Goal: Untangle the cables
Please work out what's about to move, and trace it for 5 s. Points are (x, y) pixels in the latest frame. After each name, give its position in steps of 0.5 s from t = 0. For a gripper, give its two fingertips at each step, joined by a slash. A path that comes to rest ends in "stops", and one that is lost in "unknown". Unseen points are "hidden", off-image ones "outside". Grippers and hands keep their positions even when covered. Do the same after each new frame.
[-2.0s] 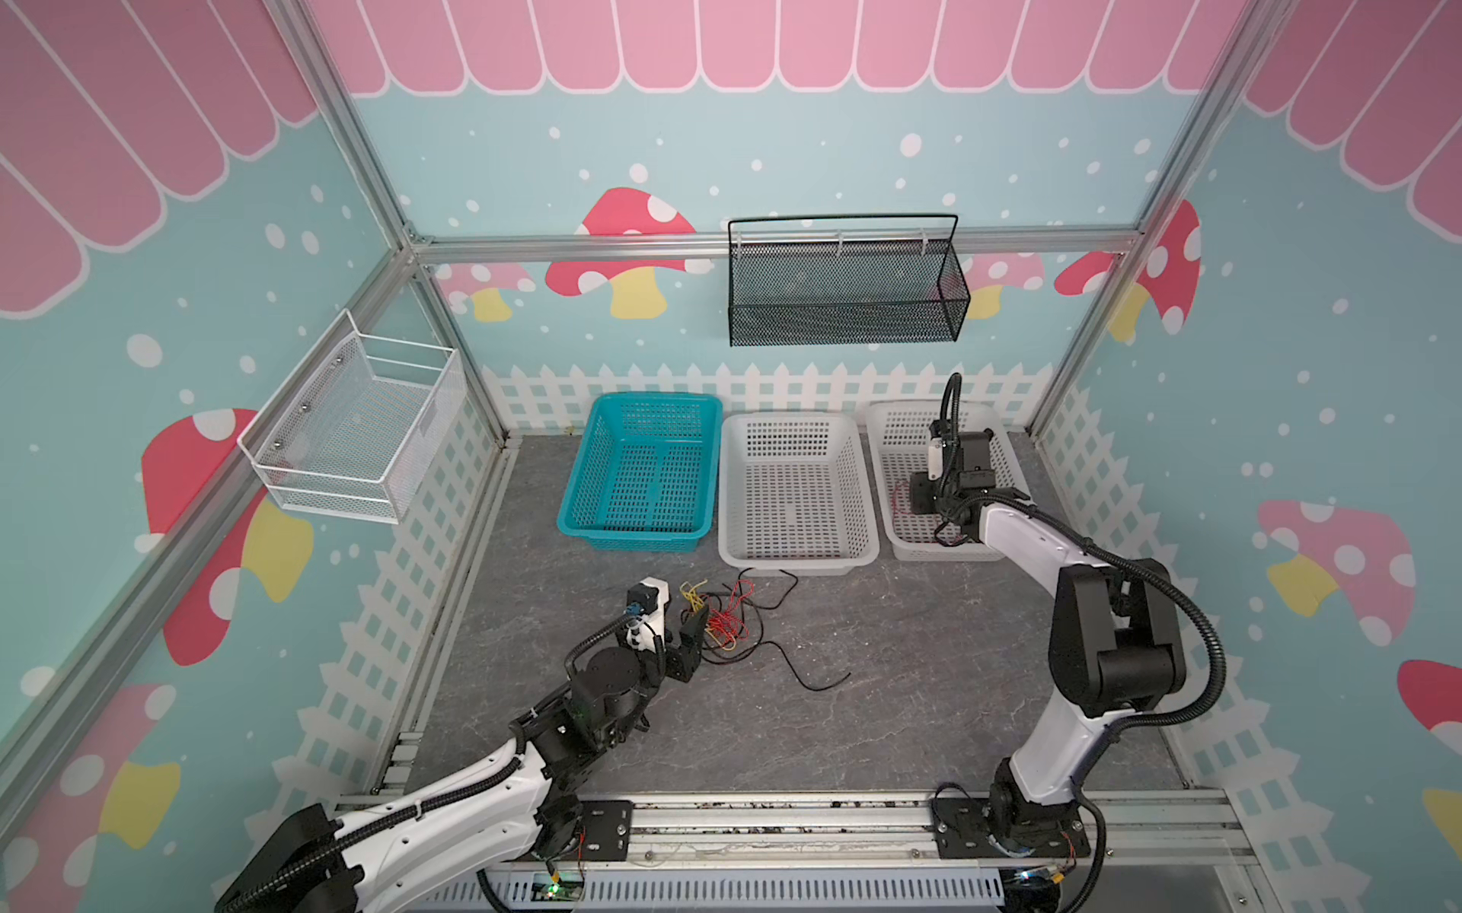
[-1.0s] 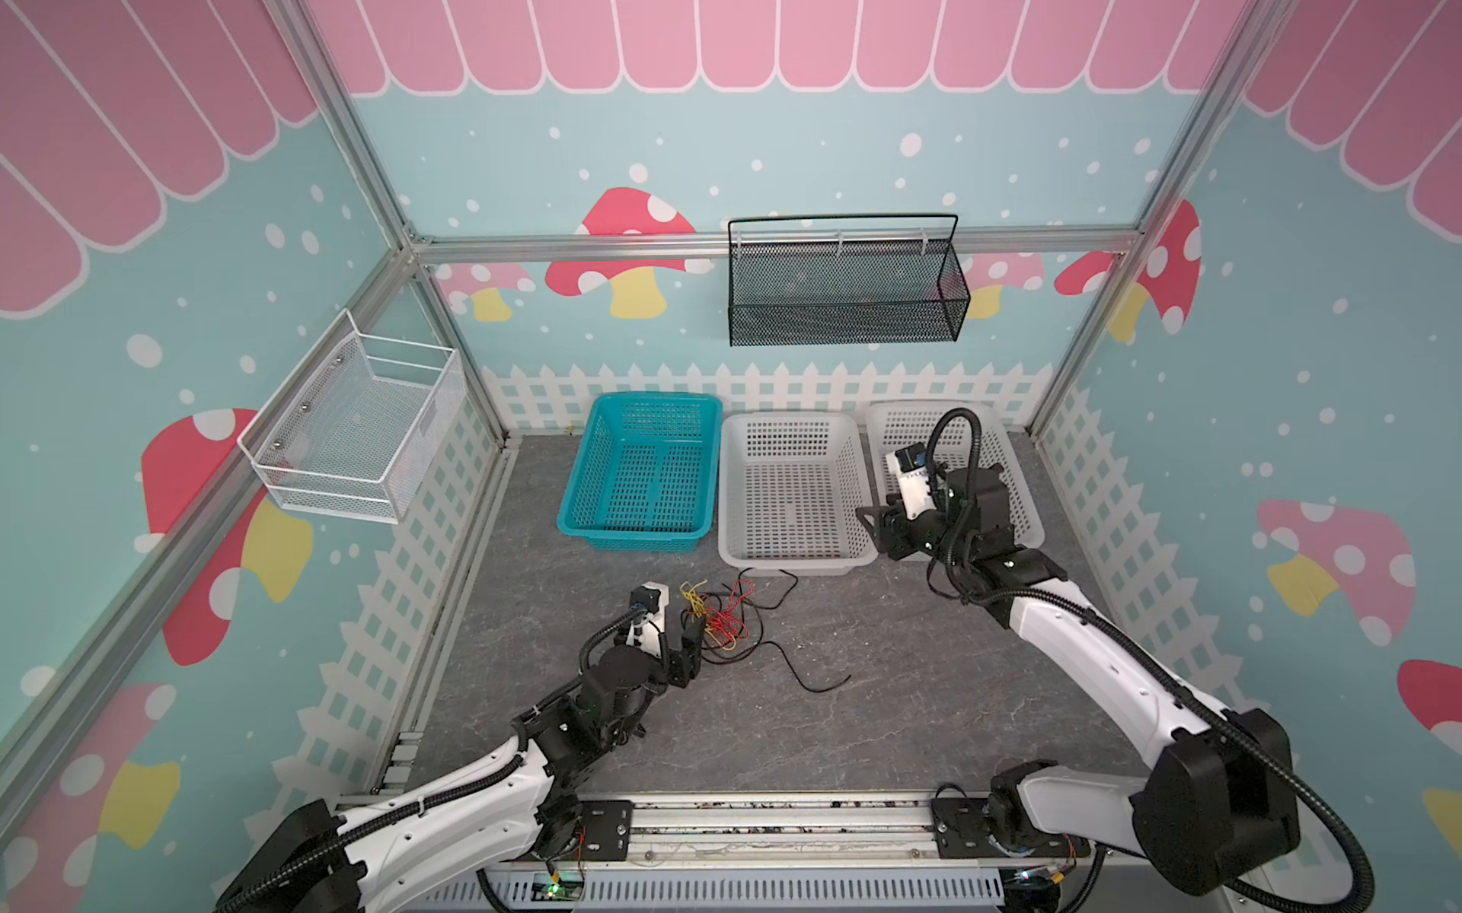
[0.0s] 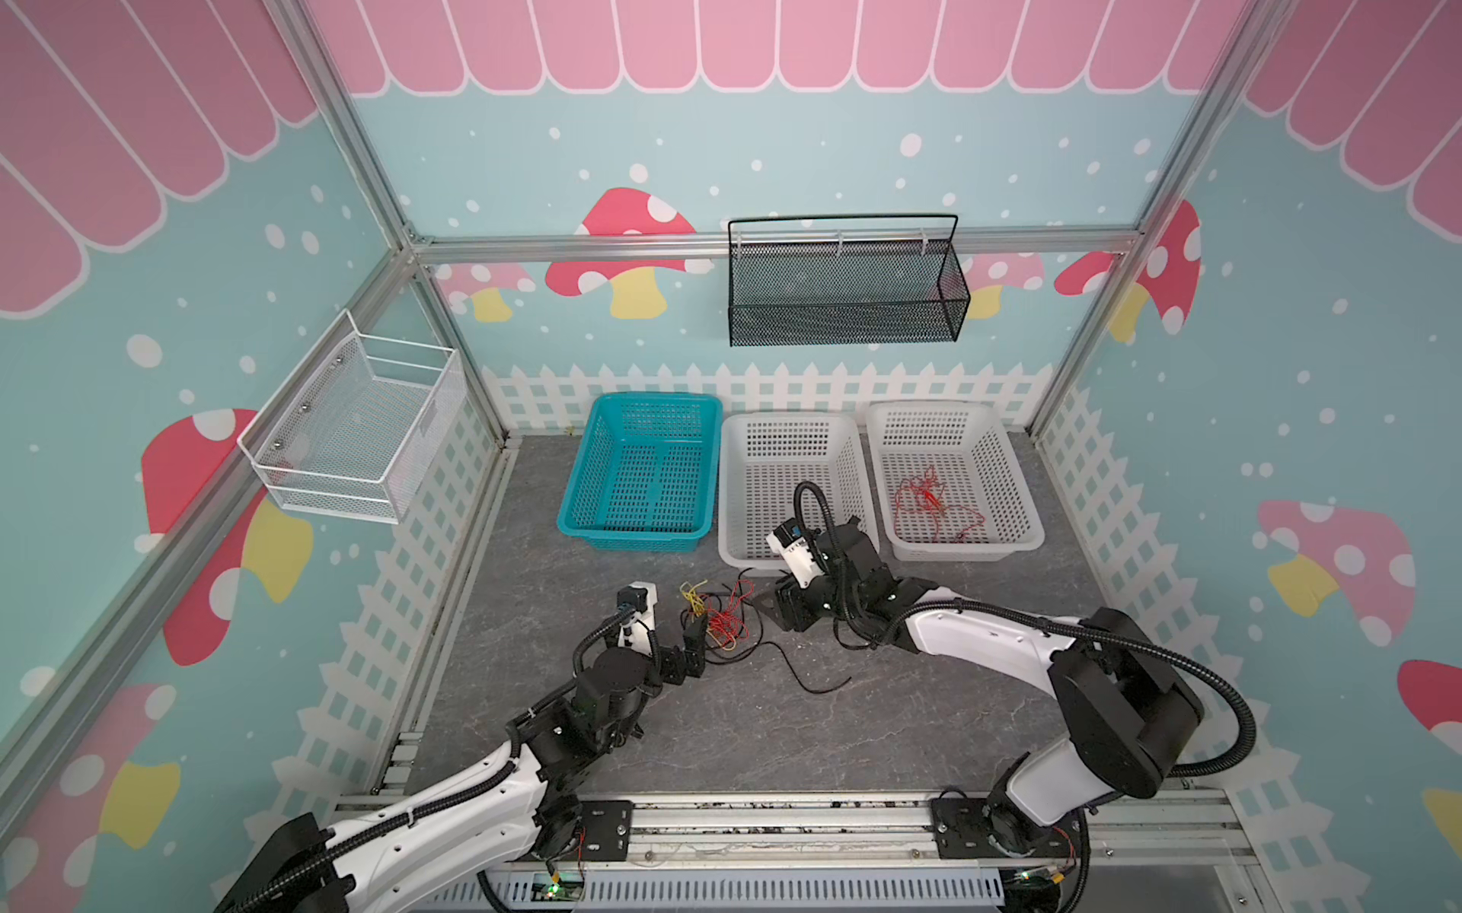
red cable: (726, 619) (726, 619) (725, 615) (731, 605) (742, 603) (738, 600) (732, 596) (757, 587) (789, 575) stops
yellow cable: (697, 605) (697, 605) (697, 600) (702, 587) (708, 584) (698, 588) (686, 589) (685, 593) (698, 604) (716, 622) (722, 630)
black cable: (756, 632) (756, 636) (754, 639) (748, 643) (747, 648) (745, 651) stops
robot's left gripper: (646, 605)/(704, 615) (644, 606)/(702, 615) (643, 606)/(700, 615) (647, 606)/(700, 616) (660, 604)/(715, 619) (673, 594)/(715, 606) (686, 594)/(688, 595) (682, 609)/(683, 610) (684, 622)/(686, 623) (694, 617)/(722, 632) (704, 605)/(734, 626)
robot's right gripper: (753, 598)/(775, 587) (731, 588)/(752, 579) (734, 580)/(734, 580) (742, 566)/(742, 566) (756, 571)/(756, 571) (748, 583)/(748, 583) (763, 564)/(763, 564) (795, 558)/(795, 558) (854, 538)/(854, 538) (839, 546)/(839, 546) (830, 550)/(830, 550)

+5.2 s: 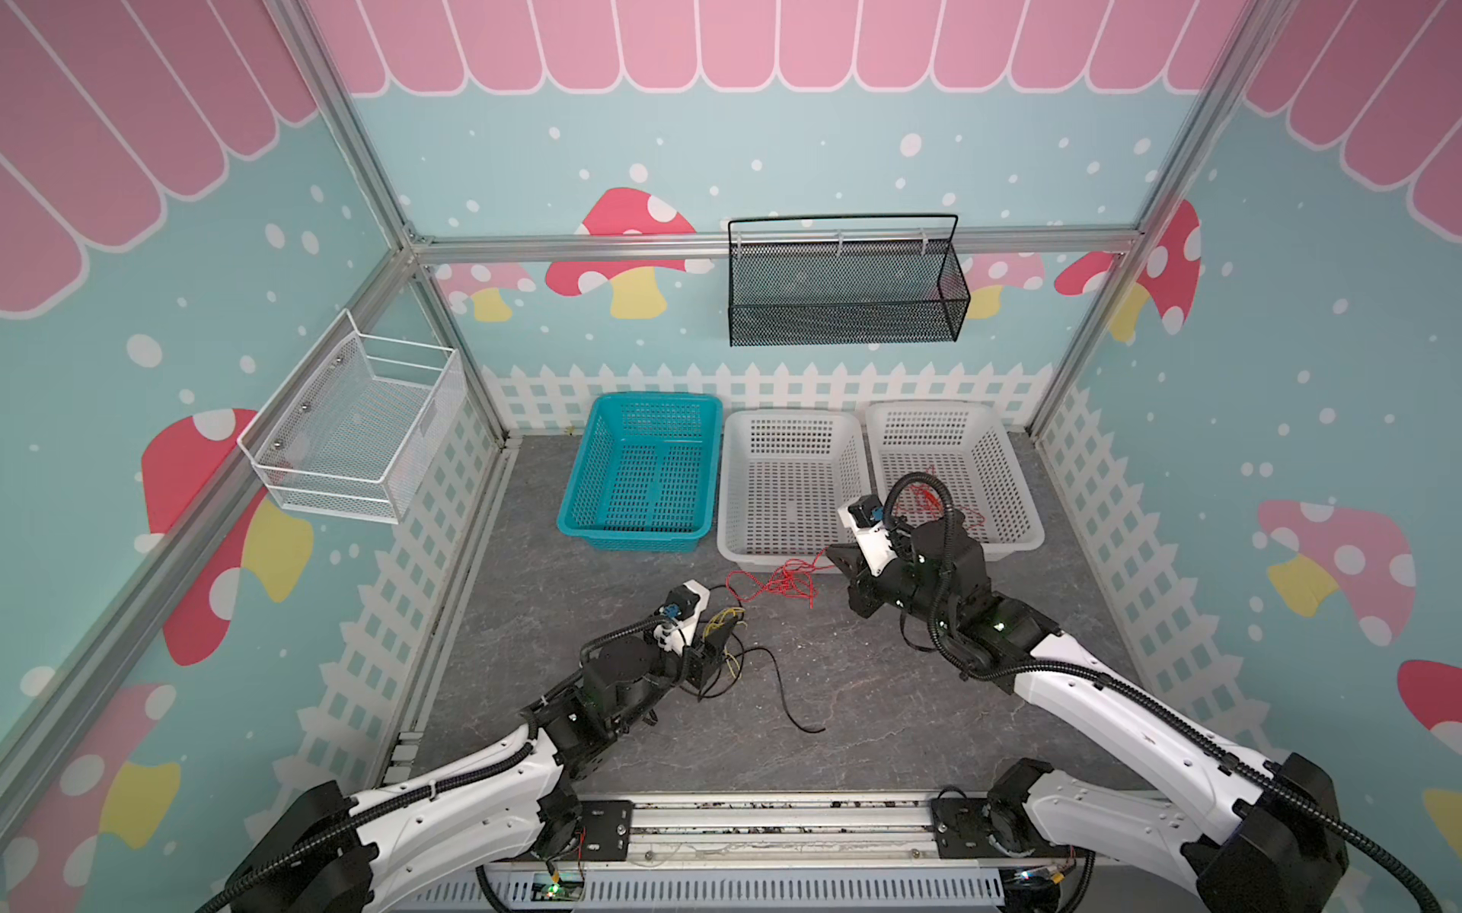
red cable: (788, 577) (786, 585) (784, 583) (805, 568) (836, 552) (813, 564) (801, 571) stops
robot's left gripper: (707, 598)/(736, 618) (739, 588)/(761, 605) (755, 598)/(761, 603) (750, 589)/(752, 590) (688, 571)/(690, 571) (698, 572)/(726, 583) (737, 580)/(765, 605) (763, 580)/(782, 600) (781, 593)/(797, 613) (789, 592)/(792, 596) (782, 587)/(783, 589)
robot's right gripper: (828, 552)/(828, 552) (821, 557)/(821, 557) (817, 555)/(817, 555) (842, 547)/(842, 547) (910, 531)/(910, 531) (861, 536)/(861, 536) (845, 540)/(845, 540) (839, 544)/(839, 544) (835, 547)/(835, 547) (833, 549)/(833, 549) (848, 538)/(848, 538)

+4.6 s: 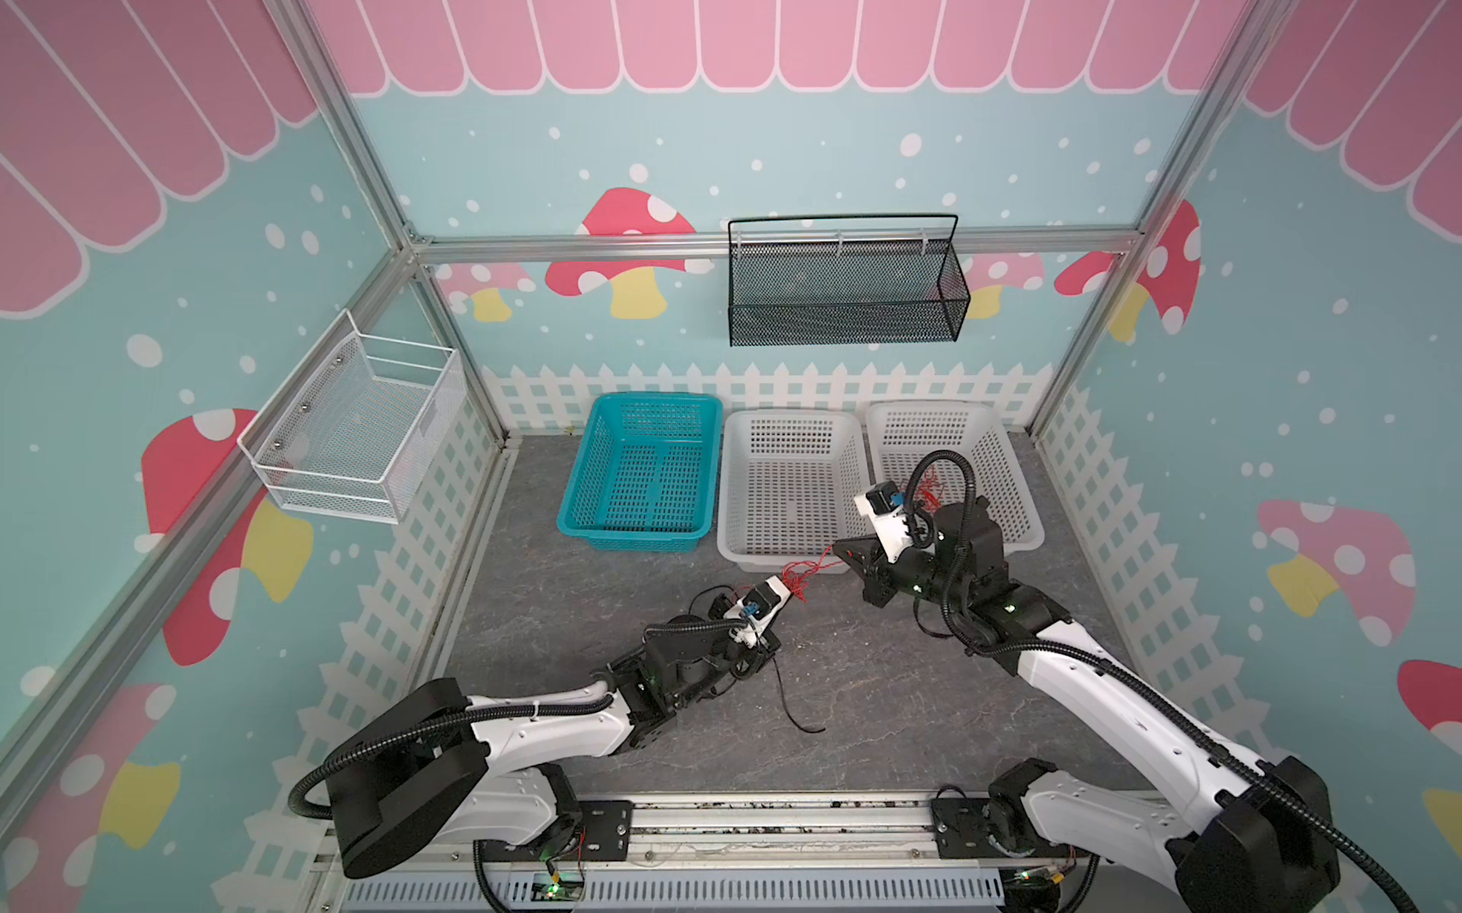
red cable: (793, 577) (795, 566) (799, 549) (800, 549) (793, 549) (798, 541) (811, 533) (806, 521) (804, 510) (811, 503) (813, 497)
robot's left gripper: (790, 592)/(791, 594) (772, 584)/(773, 586) (692, 568)/(694, 569) (676, 569)/(678, 569) (664, 566)/(666, 566) (644, 559)/(646, 559) (647, 560)/(649, 560) stops
robot's right gripper: (834, 548)/(834, 548) (853, 536)/(853, 536) (884, 530)/(884, 530) (895, 531)/(895, 531) (893, 531)/(893, 531) (903, 517)/(903, 517) (933, 513)/(933, 513) (912, 501)/(912, 501) (912, 478)/(912, 478) (938, 474)/(938, 474) (929, 470)/(929, 470)

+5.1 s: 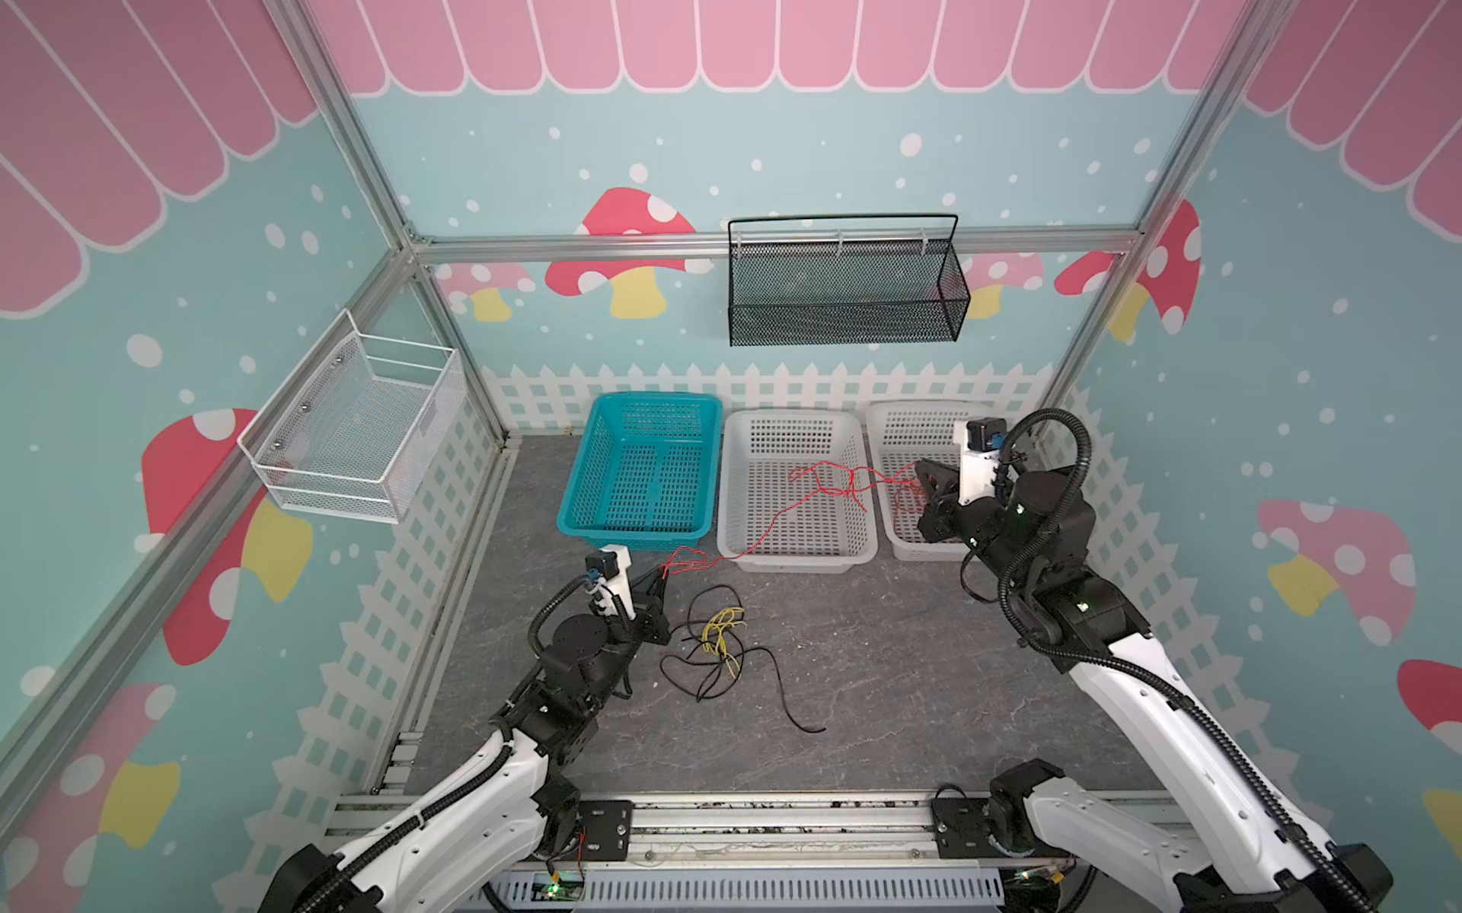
red cable: (813, 495) (809, 486) (840, 464) (887, 438) (949, 417) (967, 437) (955, 478) (965, 489) (973, 492) (981, 496) (985, 498)
robot's left gripper: (664, 569)/(665, 569) (697, 572)/(709, 576) (675, 558)/(727, 579) (666, 563)/(720, 583) (665, 571)/(717, 590) (660, 581)/(712, 599) (660, 582)/(713, 600) (660, 584)/(712, 601) (658, 584)/(711, 601) (639, 595)/(694, 604) (626, 603)/(683, 605)
robot's right gripper: (919, 468)/(919, 468) (903, 461)/(903, 461) (939, 435)/(939, 435) (974, 424)/(974, 424) (1041, 380)/(1041, 380) (1027, 420)/(1027, 420) (995, 478)/(1005, 482) (995, 485)/(1020, 497) (968, 489)/(1000, 499) (847, 528)/(877, 520) (765, 592)/(793, 572)

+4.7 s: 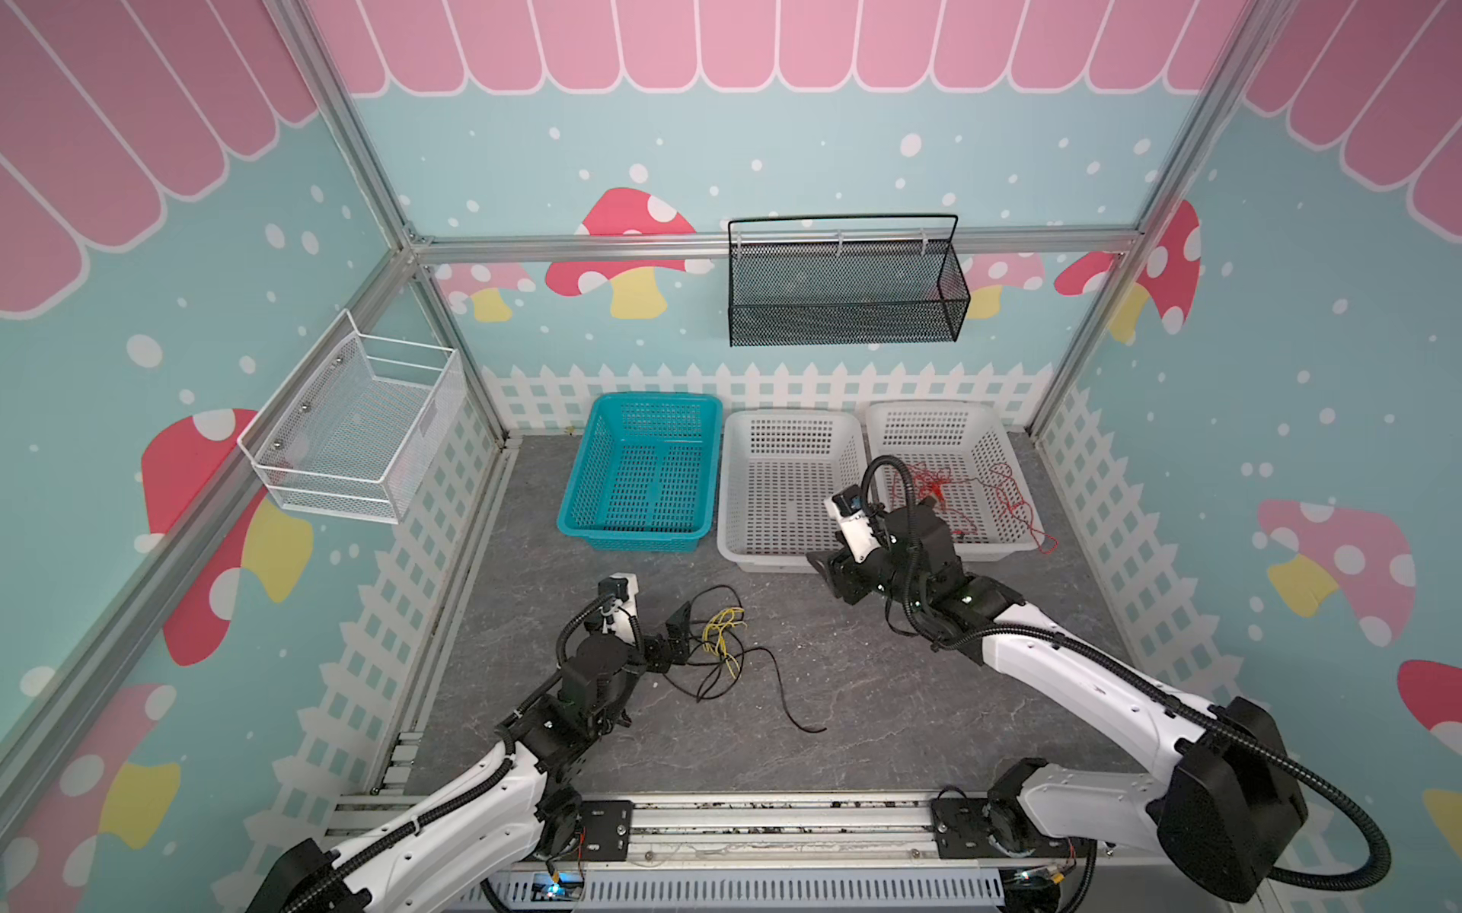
robot's right gripper: (808, 553)/(835, 539) (749, 611)/(776, 590) (725, 616)/(755, 594) (724, 611)/(736, 601) (730, 586)/(730, 586) (737, 601)/(748, 590) (742, 619)/(753, 608) (733, 613)/(743, 601) (732, 611)/(738, 604) (729, 609)/(729, 608) (732, 596)/(732, 596)

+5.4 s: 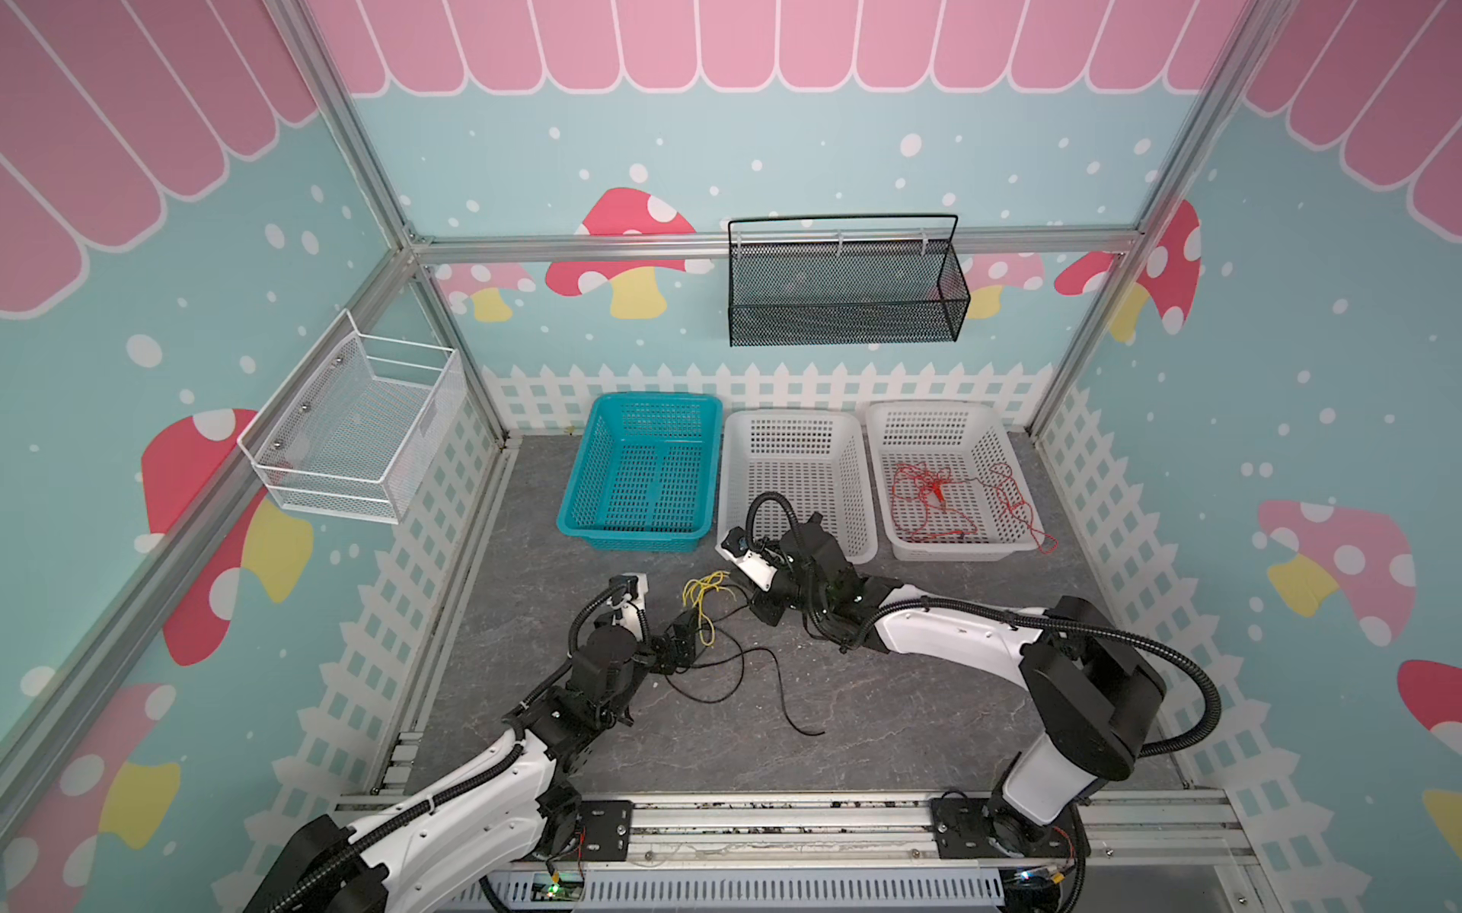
yellow cable: (706, 596) (704, 582) (704, 571) (712, 563) (735, 576) (716, 571) (716, 570) (736, 571) (729, 575) stops
robot's left gripper: (641, 606)/(696, 611) (666, 601)/(701, 608) (671, 600)/(700, 605) (682, 599)/(684, 599) (671, 596)/(673, 596) (660, 601)/(661, 602) (668, 605)/(670, 605) (682, 602)/(684, 603) stops
robot's right gripper: (731, 573)/(731, 573) (733, 562)/(733, 562) (732, 550)/(732, 550) (745, 546)/(745, 546) (794, 561)/(794, 561) (892, 547)/(892, 547) (848, 561)/(857, 557) (805, 560)/(827, 546) (776, 559)/(795, 543) (769, 550)/(779, 541) (784, 537)/(784, 537)

